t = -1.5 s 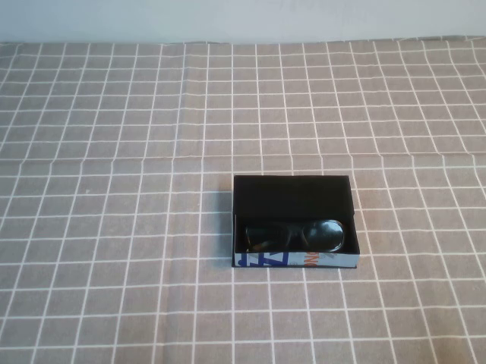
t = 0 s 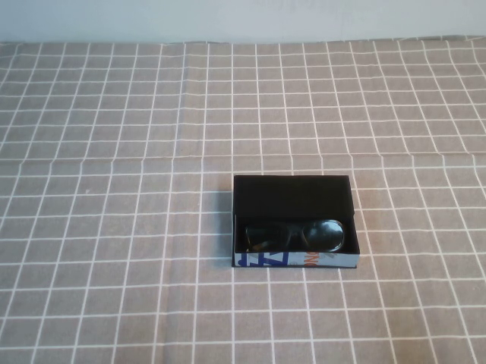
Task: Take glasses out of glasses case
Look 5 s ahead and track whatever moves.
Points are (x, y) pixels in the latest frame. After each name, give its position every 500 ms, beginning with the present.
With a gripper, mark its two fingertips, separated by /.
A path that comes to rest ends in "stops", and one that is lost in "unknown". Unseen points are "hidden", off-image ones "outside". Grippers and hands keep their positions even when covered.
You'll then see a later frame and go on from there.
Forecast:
black-framed glasses: (295, 236) (295, 236) (295, 236) (296, 240) (296, 245) (296, 245) (296, 245) (317, 206) (390, 189) (437, 254) (412, 255)
robot's right gripper: outside outside (484, 148)/(484, 148) (340, 210)/(340, 210) (314, 243)/(316, 223) (297, 246)/(298, 223) (295, 250)/(297, 232) (297, 200)/(298, 195) (399, 181)/(405, 180) (432, 244)/(438, 244) (405, 239)/(432, 238)

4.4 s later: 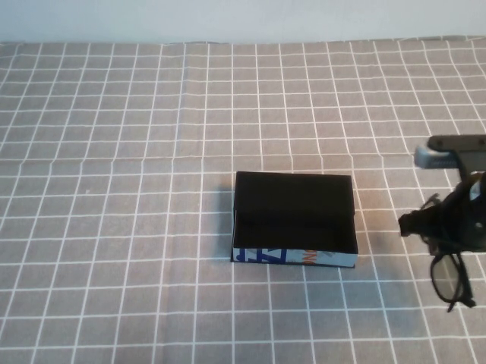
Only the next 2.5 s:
black-framed glasses: (446, 253) (412, 255) stops
robot's right gripper: (443, 245)/(449, 245) (405, 248)/(429, 246) (467, 133)/(484, 132) outside outside outside

